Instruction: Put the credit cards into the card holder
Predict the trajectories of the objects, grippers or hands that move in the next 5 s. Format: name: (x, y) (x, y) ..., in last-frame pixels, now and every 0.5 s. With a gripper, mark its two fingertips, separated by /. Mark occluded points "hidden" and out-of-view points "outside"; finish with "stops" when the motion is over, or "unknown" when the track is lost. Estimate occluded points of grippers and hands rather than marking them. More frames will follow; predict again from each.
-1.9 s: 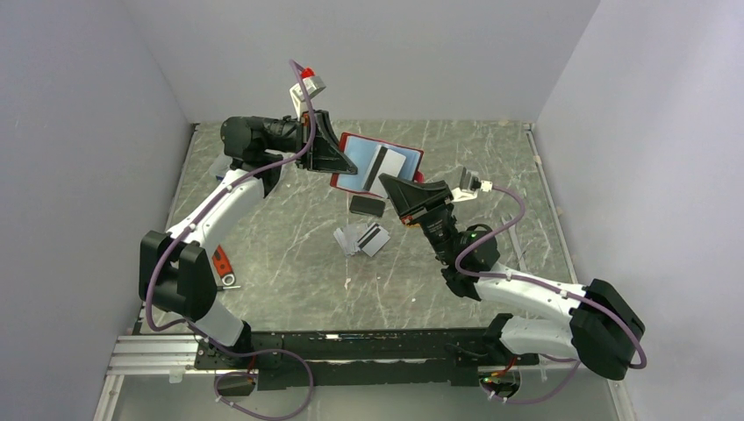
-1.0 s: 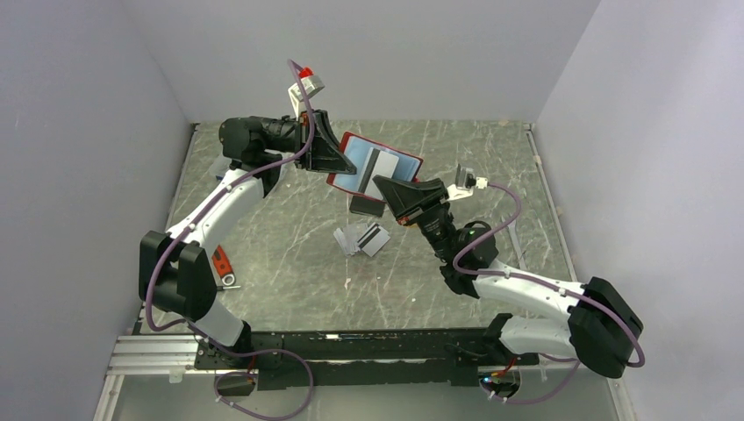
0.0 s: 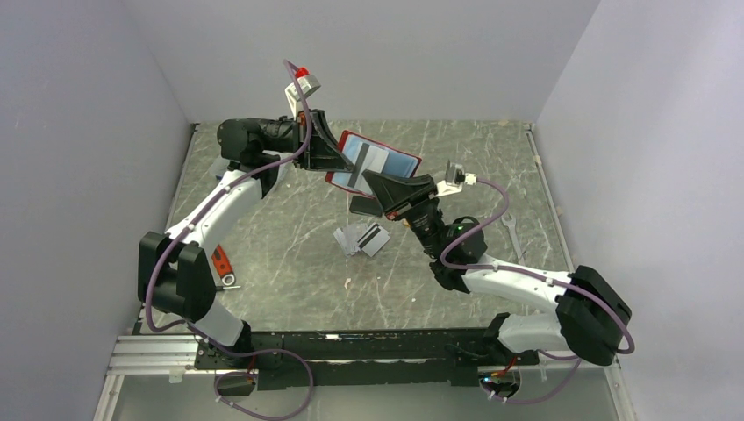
red card holder: (373, 165) (369, 163) (365, 161) (362, 160) (359, 162) (357, 164) (356, 164) (355, 168) (355, 177) (356, 181) (356, 186)
silver card with dark stripe: (367, 167) (364, 165) (360, 163) (358, 162) (356, 162) (355, 163) (354, 163) (352, 166) (351, 175) (351, 178) (351, 182)
robot's right gripper: (364, 171)/(364, 171) (359, 171)/(361, 168) (365, 178)/(373, 175) (374, 166)/(375, 166) (360, 162)/(360, 162) (363, 177)/(363, 177) (362, 176)/(362, 175) (355, 180)/(356, 180) (354, 187)/(354, 187) (356, 189)/(356, 189) (366, 183)/(366, 183)

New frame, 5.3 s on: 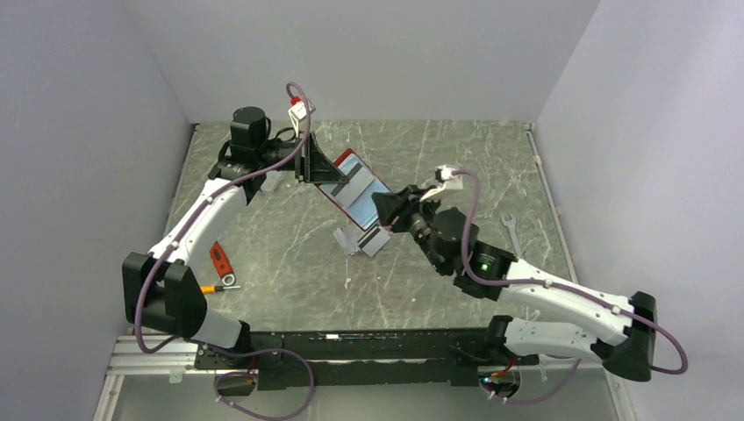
red card holder: (356, 190) (356, 197) (356, 196) (356, 195) (355, 200) (363, 223) (373, 280) (375, 285) stops
silver card with dark stripe: (351, 184) (351, 191) (351, 190) (351, 189) (350, 195) (357, 219) (365, 278) (366, 284) stops
robot's left gripper: (347, 179)/(347, 179) (346, 187)/(346, 187) (346, 187)/(346, 187) (346, 184)/(346, 183) (346, 186)/(346, 186) (339, 207)/(344, 210) (309, 198)/(321, 221) (303, 216)/(317, 242) (330, 237)/(334, 270) (350, 249)/(347, 280) (349, 258)/(343, 282)
robot's right gripper: (375, 192)/(386, 192) (398, 209)/(415, 213) (390, 205)/(398, 207) (395, 207)/(401, 208) (380, 198)/(380, 198) (383, 215)/(383, 215) (383, 267)/(384, 267) (380, 272)/(386, 271) (394, 231)/(395, 231) (380, 269)/(380, 269) (379, 279)/(379, 279)

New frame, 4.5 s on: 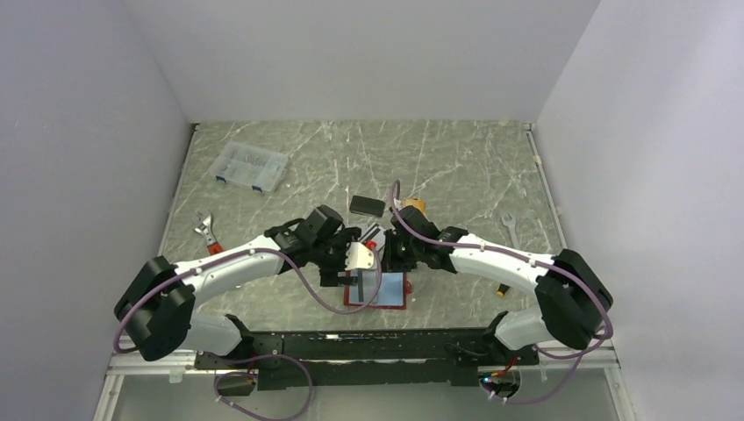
robot's left gripper: (350, 249)/(347, 280) (348, 258)/(343, 282) (350, 267)/(346, 283) (355, 270)/(352, 285) (347, 284)/(347, 287) (348, 285)/(348, 286) (349, 285)/(349, 286) (349, 283)/(349, 284) (350, 283)/(349, 284) (352, 277)/(351, 283) (334, 211)/(339, 245)
robot's right gripper: (380, 269)/(380, 269) (379, 279)/(379, 279) (386, 289)/(386, 289) (385, 291)/(385, 291) (384, 292)/(384, 292) (380, 292)/(381, 292) (379, 292)/(379, 292) (380, 288)/(380, 288) (379, 282)/(380, 282) (378, 278)/(378, 278) (389, 222)/(403, 225)

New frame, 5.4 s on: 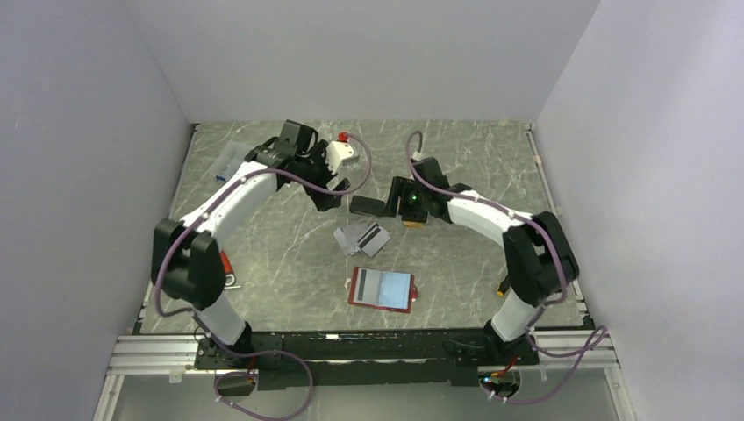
robot's left gripper: (327, 178)/(340, 205) (341, 195)/(349, 209) (344, 196)/(352, 209) (347, 198)/(354, 211) (346, 196)/(353, 211) (350, 194)/(357, 211) (353, 193)/(358, 211) (354, 192)/(360, 211) (355, 191)/(360, 209) (356, 188)/(361, 206) (363, 191)/(367, 209)
robot's right gripper: (383, 213)/(402, 217) (375, 181)/(390, 185) (368, 190)/(381, 193) (370, 198)/(380, 201) (373, 203)/(382, 207) (372, 196)/(381, 199) (373, 201)/(381, 204) (373, 201)/(381, 204) (373, 201)/(381, 204) (373, 205)/(381, 208) (375, 207)/(382, 211)

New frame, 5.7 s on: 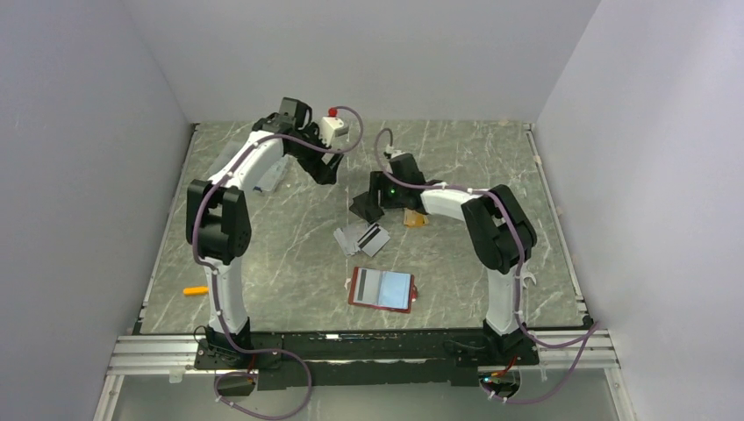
robot's left gripper: (321, 163)/(337, 182) (317, 172)/(333, 189) (321, 179)/(338, 194) (331, 192)/(348, 205) (320, 194)/(340, 205) (324, 200)/(345, 209) (345, 206)/(364, 208) (351, 203)/(363, 203) (354, 200)/(367, 200) stops
robot's right gripper: (367, 204)/(384, 204) (371, 206)/(378, 205) (382, 205)/(387, 205) (379, 204)/(392, 205) (379, 204)/(391, 206) (376, 205)/(387, 208) (376, 208)/(385, 211) (379, 208)/(386, 211) (390, 212)/(393, 213) (387, 201)/(387, 202) (378, 208)/(378, 209)

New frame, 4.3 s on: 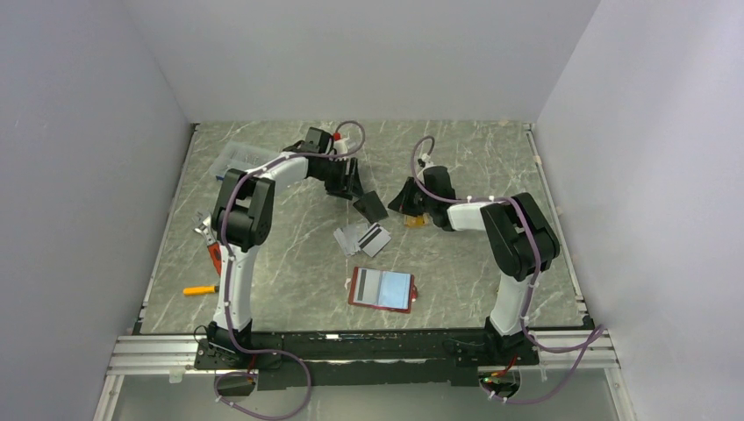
robot's right gripper: (389, 206)/(390, 206) (378, 206)/(379, 206) (377, 209)/(378, 209) (372, 207)/(372, 207) (383, 203)/(386, 203) (384, 207)/(387, 208) (383, 211)/(386, 212) (381, 209)/(387, 209) (378, 205)/(383, 205) (374, 206)/(379, 206) (366, 205)/(371, 205)

